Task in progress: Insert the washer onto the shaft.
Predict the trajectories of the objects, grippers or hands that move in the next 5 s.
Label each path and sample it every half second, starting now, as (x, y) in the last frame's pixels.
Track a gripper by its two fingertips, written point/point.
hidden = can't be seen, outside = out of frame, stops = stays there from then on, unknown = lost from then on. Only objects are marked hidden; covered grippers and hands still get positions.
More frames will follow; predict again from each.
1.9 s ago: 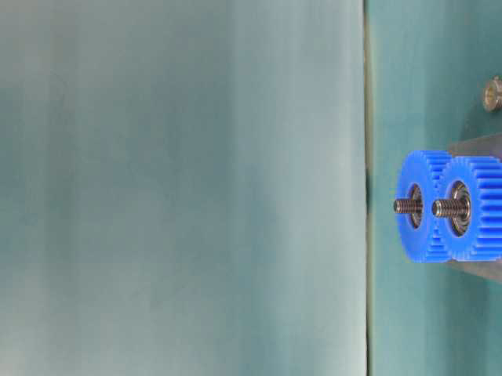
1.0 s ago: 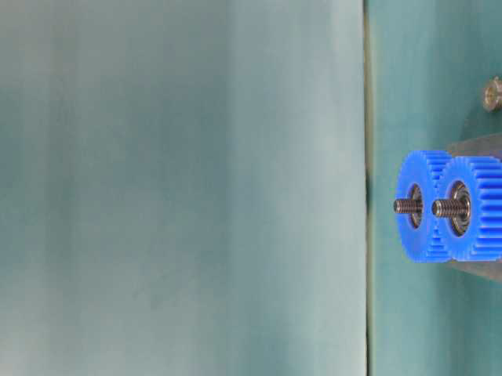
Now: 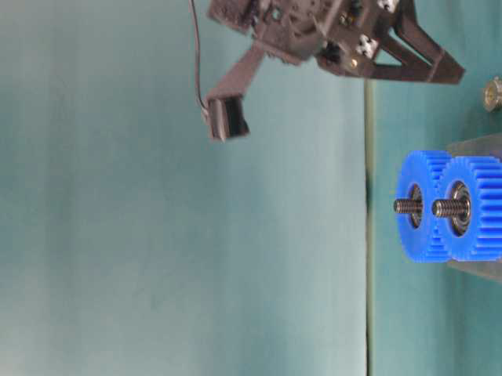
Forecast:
metal washer: (493, 94) (493, 94) (493, 94) (493, 94) (493, 94) (495, 93) (451, 102) (410, 143) (386, 197) (396, 205) (403, 206)
black robot gripper: (462, 75)/(453, 77) (474, 95)/(465, 96) (498, 88)/(486, 91) (500, 90)/(491, 93) (500, 93)/(495, 95) (500, 95)/(497, 95) (456, 106)/(452, 104) (416, 147)/(411, 144) (392, 201)/(388, 198) (402, 207)/(398, 204) (396, 198)/(391, 195)

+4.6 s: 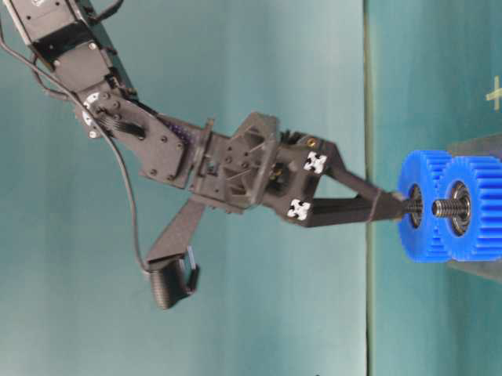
metal washer: (398, 206) (404, 206) (409, 206) (414, 206) stops
metal washer: hidden hidden hidden hidden hidden hidden hidden hidden (466, 96) (445, 139) (419, 201)
black robot gripper: (404, 208)/(400, 205) (393, 195)/(389, 192) (383, 181)/(378, 180) (372, 168)/(366, 167) (459, 66)/(425, 78) outside outside outside (474, 98)/(468, 96) (454, 141)/(447, 139) (429, 203)/(421, 202)

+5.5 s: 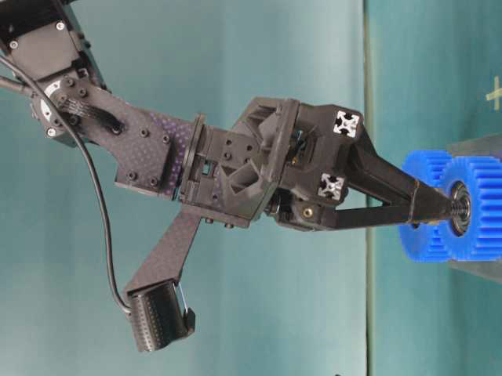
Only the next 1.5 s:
metal washer: (440, 206) (443, 207) (449, 208) (459, 208)
black robot gripper: (451, 208)/(443, 206) (453, 210)/(446, 208) (459, 210)/(450, 208) (424, 185)/(406, 188)

